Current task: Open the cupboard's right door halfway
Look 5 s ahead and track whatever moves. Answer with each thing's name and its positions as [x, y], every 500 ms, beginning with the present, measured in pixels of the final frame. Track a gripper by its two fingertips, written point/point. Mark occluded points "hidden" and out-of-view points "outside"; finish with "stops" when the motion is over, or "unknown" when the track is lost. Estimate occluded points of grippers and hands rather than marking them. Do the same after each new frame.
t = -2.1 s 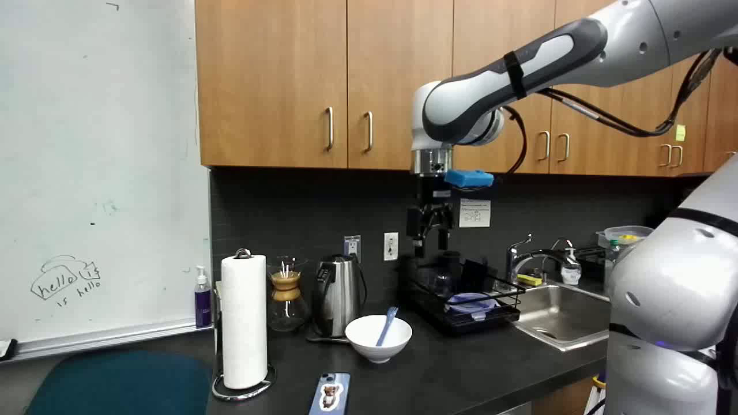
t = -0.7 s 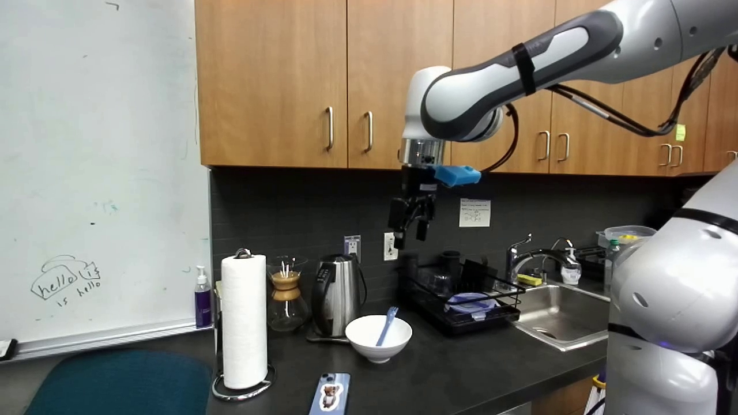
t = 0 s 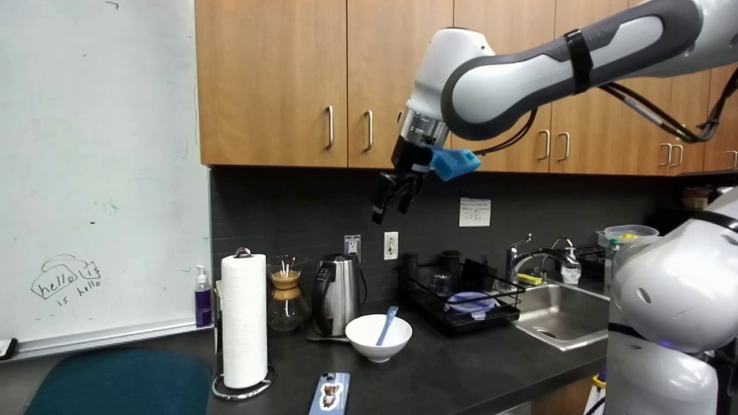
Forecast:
gripper: [400, 214]/[377, 223] [405, 180]/[379, 193] [440, 164]/[423, 183] [444, 164]/[429, 183] [436, 144]/[423, 162] [418, 122]/[406, 135] [420, 121]/[406, 128] [407, 149]/[395, 156] [383, 148]/[372, 156] [398, 124]/[384, 131] [405, 127]/[390, 132]

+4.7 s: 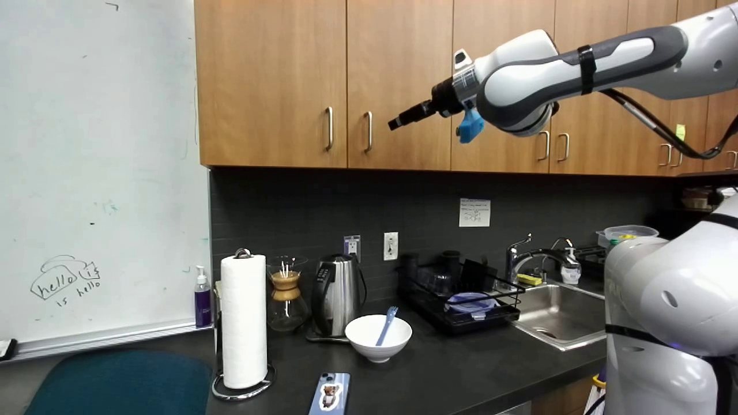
gripper: [405, 121]/[390, 127] [405, 133]/[390, 138] [400, 134]/[386, 140] [387, 130]/[374, 137] [391, 125]/[378, 132] [389, 136]/[377, 144] [383, 134]/[372, 143] [397, 147]/[387, 156] [380, 132]/[373, 143] [372, 110]/[362, 122] [372, 125]/[360, 135]

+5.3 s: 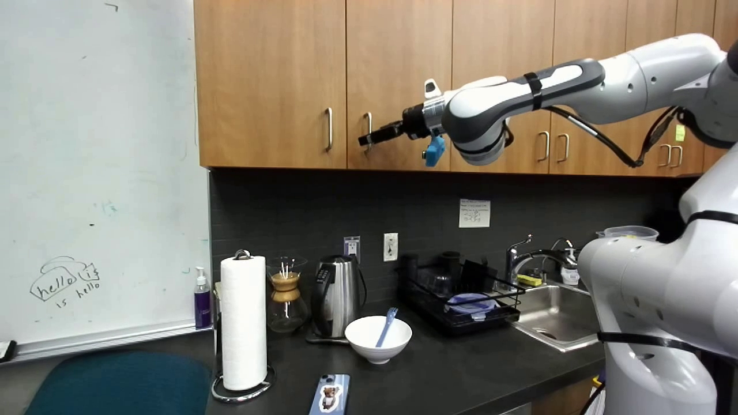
gripper: [372, 136]/[360, 142] [366, 146]/[356, 148] [362, 146]/[360, 146] [363, 146]/[361, 146] [367, 145]/[365, 145] [371, 144]/[368, 145] [376, 144]/[373, 145] [383, 144]/[380, 144] [389, 143]/[387, 144] [395, 143]/[392, 143] [400, 142]/[397, 142]

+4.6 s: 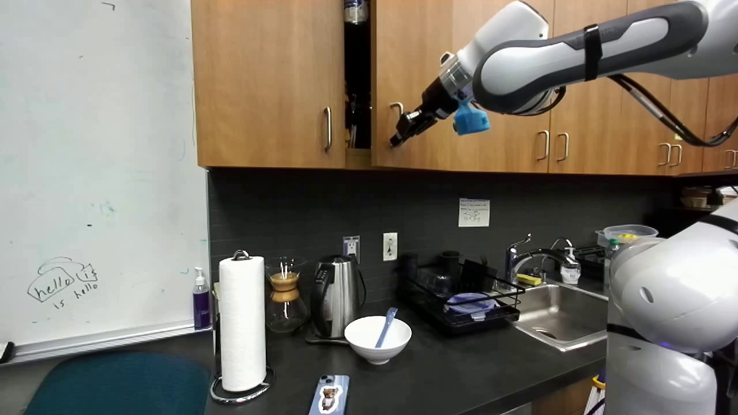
wooden cupboard door with metal handle: [412, 83] [415, 83] [421, 83] [426, 83] [433, 83] [440, 83] [448, 83] [455, 83] stops
gripper: [396, 143]/[393, 143] [402, 142]/[399, 142] [414, 141]/[411, 141] [423, 140]/[420, 140] [435, 140]/[432, 140] [449, 140]/[446, 139] [463, 139]/[461, 139] [470, 139]/[468, 139] stops

